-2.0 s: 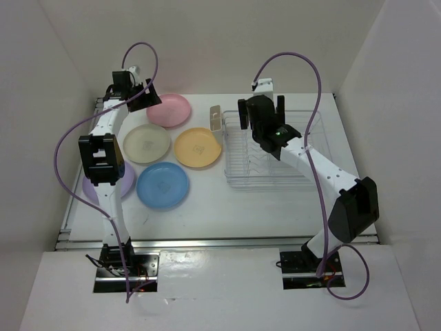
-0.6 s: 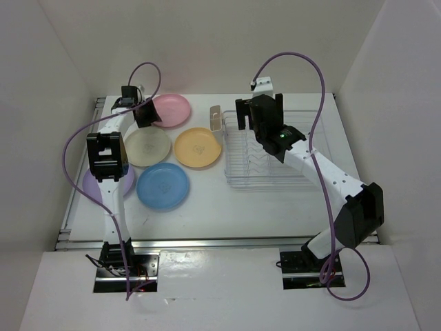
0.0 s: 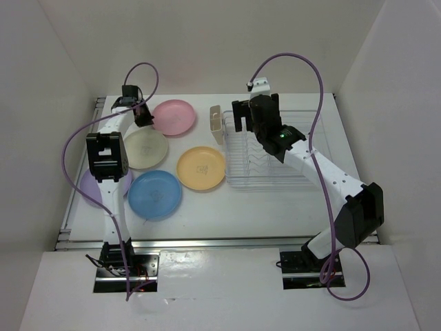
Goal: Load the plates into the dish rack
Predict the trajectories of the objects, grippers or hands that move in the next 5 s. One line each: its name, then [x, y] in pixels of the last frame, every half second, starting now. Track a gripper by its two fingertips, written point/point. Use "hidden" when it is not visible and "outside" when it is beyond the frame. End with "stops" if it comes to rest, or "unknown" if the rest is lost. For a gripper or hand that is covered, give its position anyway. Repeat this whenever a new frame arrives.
pink plate: [173, 117] [184, 84] [228, 116] [244, 104] [249, 118] [249, 113] [252, 104] [253, 115] [256, 120] stops
yellow plate: [201, 168] [201, 168] [201, 168] [201, 168] [201, 168] [201, 168] [201, 168] [201, 168] [201, 168] [201, 168] [193, 164]
robot's left gripper: [152, 123]/[152, 123] [156, 76]/[156, 76] [211, 106]/[211, 106] [225, 71]/[225, 71] [244, 93]/[244, 93] [253, 93]/[253, 93] [257, 86]/[257, 86] [261, 99]/[261, 99] [261, 107]/[260, 117] [246, 98]/[250, 115] [204, 110]/[215, 124]
robot's right gripper: [239, 117]/[264, 113] [236, 119]/[260, 114] [268, 68]/[302, 66] [269, 77]/[302, 75] [269, 88]/[300, 85] [266, 93]/[296, 88] [263, 99]/[292, 93] [260, 103]/[288, 97] [259, 108]/[286, 101] [256, 105]/[283, 99] [260, 100]/[288, 94]

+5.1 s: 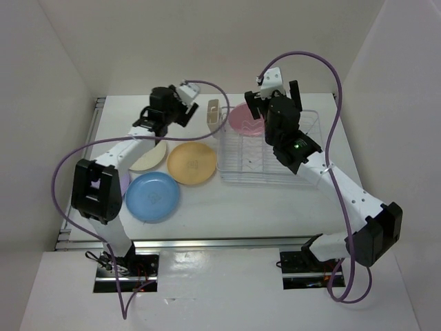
yellow plate: [191, 163] [191, 163] [191, 163] [191, 163] [191, 163] [194, 162] [183, 149] [171, 120] [196, 102] [231, 105] [253, 112]
robot's left gripper: [179, 103]/[193, 114] [176, 128]/[187, 136] [171, 134]/[181, 140] [178, 143]/[186, 148] [180, 147]/[183, 149] [183, 148]/[183, 148] [170, 134]/[170, 134] [150, 105]/[150, 105] [188, 73]/[188, 73] [228, 95]/[228, 95] [242, 95]/[242, 95]

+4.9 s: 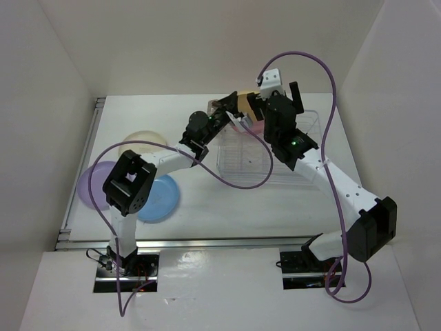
yellow plate: [252, 108] [256, 121] [256, 123] [254, 131] stops
robot's left gripper: [238, 93]/[238, 93] [250, 103]/[250, 103] [249, 106]/[249, 106] [234, 107]/[241, 120] [227, 99]/[234, 115] [178, 102]/[191, 116] [130, 126]/[141, 128] [123, 143]/[133, 142] [122, 140]/[133, 139] [116, 129]/[128, 129] [119, 140]/[130, 140]

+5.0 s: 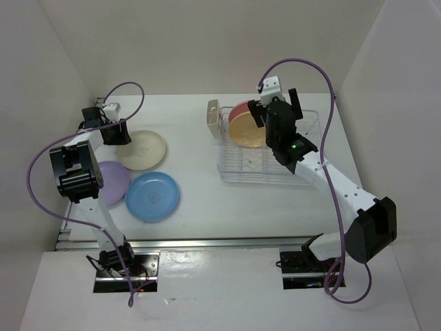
cream plate: [141, 150] [148, 146] [153, 137] [172, 93] [216, 86] [242, 102] [252, 124] [254, 140] [252, 145] stops
robot's left gripper: [120, 141]/[131, 140] [129, 142]/[129, 142] [134, 132]/[134, 132] [140, 76]/[140, 76] [203, 74]/[203, 74] [220, 88]/[220, 88] [235, 109]/[235, 109] [242, 122]/[242, 122] [230, 121]/[237, 133] [212, 93]/[225, 111] [129, 114]/[146, 121]
robot's right gripper: [265, 108]/[291, 101] [265, 107]/[291, 100] [263, 107]/[289, 99] [262, 107]/[289, 100] [266, 106]/[293, 99] [281, 97]/[309, 91] [290, 90]/[320, 86] [291, 92]/[320, 87] [289, 93]/[318, 88] [285, 96]/[314, 91] [282, 100]/[310, 94]

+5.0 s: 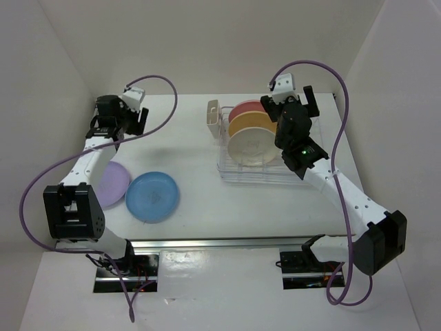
blue plate: [152, 197] [152, 197] [152, 197] [170, 188] [177, 156] [190, 133] [207, 121] [226, 115] [233, 122] [243, 135] [254, 144]
robot's left gripper: [129, 118]/[146, 124] [149, 163]/[160, 172] [151, 172]/[159, 181] [162, 169]/[162, 169] [162, 141]/[162, 141] [178, 124]/[178, 124] [185, 97]/[185, 97] [205, 100]/[205, 100] [207, 107]/[207, 107] [224, 119]/[224, 119] [237, 130]/[237, 130]

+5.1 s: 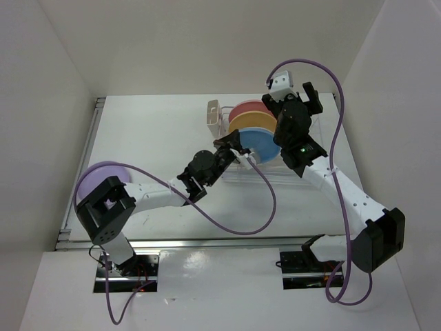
purple plate: [104, 184] [104, 184] [104, 184] [104, 184] [104, 184] [104, 184] [104, 184] [104, 184] [103, 184] [101, 179] [136, 150]
robot's left gripper: [239, 130]/[239, 130] [239, 124]/[239, 124] [244, 130]/[244, 130] [244, 134]/[247, 138] [239, 130]/[243, 138] [192, 114]/[200, 120] [107, 133]/[117, 133] [94, 166]/[102, 163] [82, 173]/[89, 168] [90, 173]/[94, 170] [141, 139]/[145, 137]

